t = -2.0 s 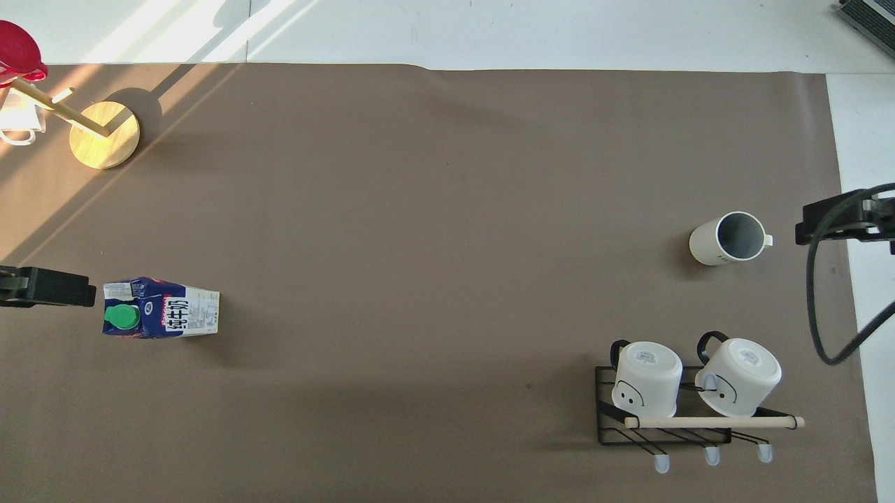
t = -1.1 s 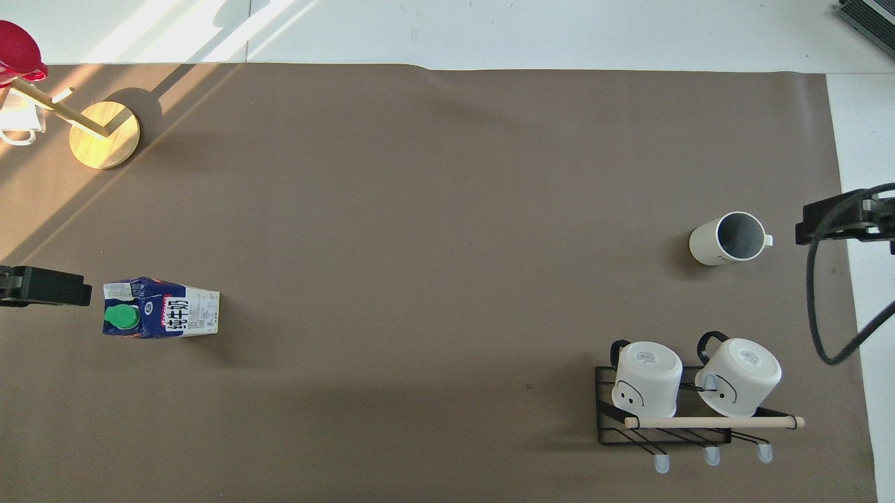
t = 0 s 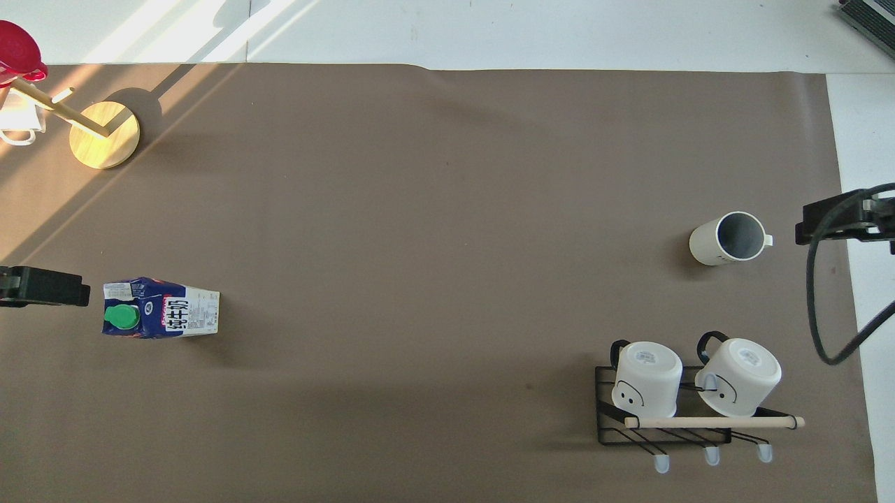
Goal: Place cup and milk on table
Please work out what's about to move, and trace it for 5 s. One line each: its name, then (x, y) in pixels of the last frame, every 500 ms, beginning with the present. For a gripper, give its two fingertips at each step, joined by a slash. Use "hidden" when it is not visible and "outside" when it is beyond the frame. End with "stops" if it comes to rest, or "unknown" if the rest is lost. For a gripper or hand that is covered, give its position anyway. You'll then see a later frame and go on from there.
robot's left gripper: (83, 295)/outside (83, 295)/outside (83, 295)/outside (83, 295)/outside (83, 295)/outside (83, 295)/outside (87, 296)/(3, 296) (86, 298)/(2, 298) (97, 320)/(15, 320) (133, 322)/(65, 320) (159, 317)/(96, 312)
robot's right gripper: (894, 243)/(803, 234) (894, 243)/(803, 234) (894, 243)/(803, 234) (894, 243)/(803, 234) (894, 243)/(803, 234) (894, 243)/(803, 234) outside/(810, 233) (867, 216)/(785, 206) (781, 219)/(716, 212) (743, 231)/(687, 226) (739, 242)/(688, 240)

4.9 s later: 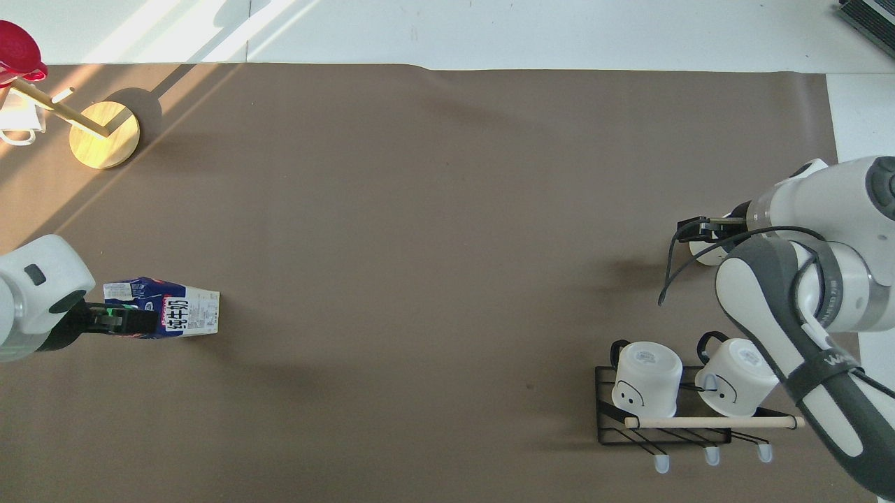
blue and white milk carton: (161, 309) (161, 309) (160, 305) (155, 280) (182, 270) (213, 275) (245, 287) (306, 306) (344, 312) (359, 309) (365, 307)
white cup with grey interior: (729, 239) (728, 239) (688, 234) (616, 237) hidden hidden (450, 288) stops
robot's left gripper: (155, 317)/(91, 313) (172, 319)/(112, 314) (161, 312)/(129, 309) (145, 269)/(118, 267) (191, 271)/(162, 274) (209, 275)/(181, 279) (233, 285)/(205, 290) (305, 307)/(277, 312) (354, 308)/(328, 312) (359, 303)/(333, 306) (365, 308)/(340, 310)
robot's right gripper: (739, 240)/(686, 237) (722, 243)/(700, 243) (680, 232)/(678, 232) (557, 241)/(554, 241) (459, 271)/(457, 271) (440, 287)/(434, 287) (460, 273)/(411, 267) (560, 240)/(498, 224) (706, 231)/(637, 215) (802, 225)/(724, 213) (850, 232)/(764, 220)

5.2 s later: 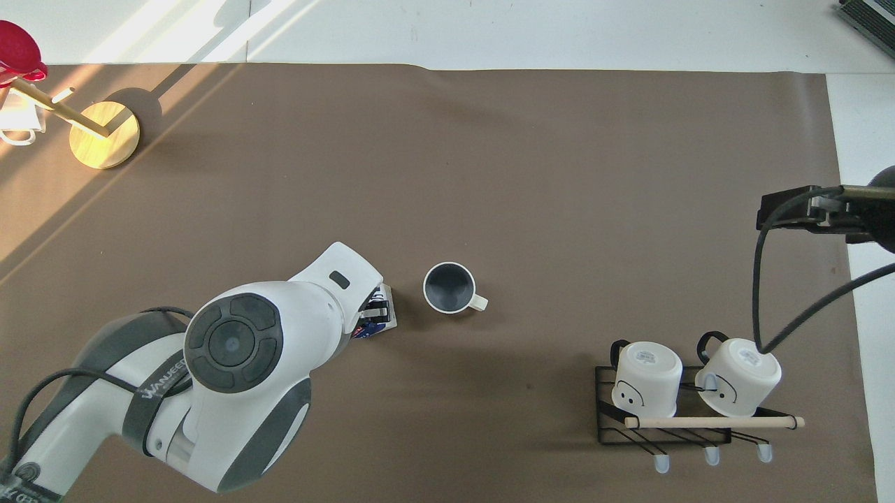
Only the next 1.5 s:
robot's left gripper: (369, 308)/(337, 311) (370, 306)/(307, 316) (253, 306)/(174, 308) (129, 303)/(46, 298)

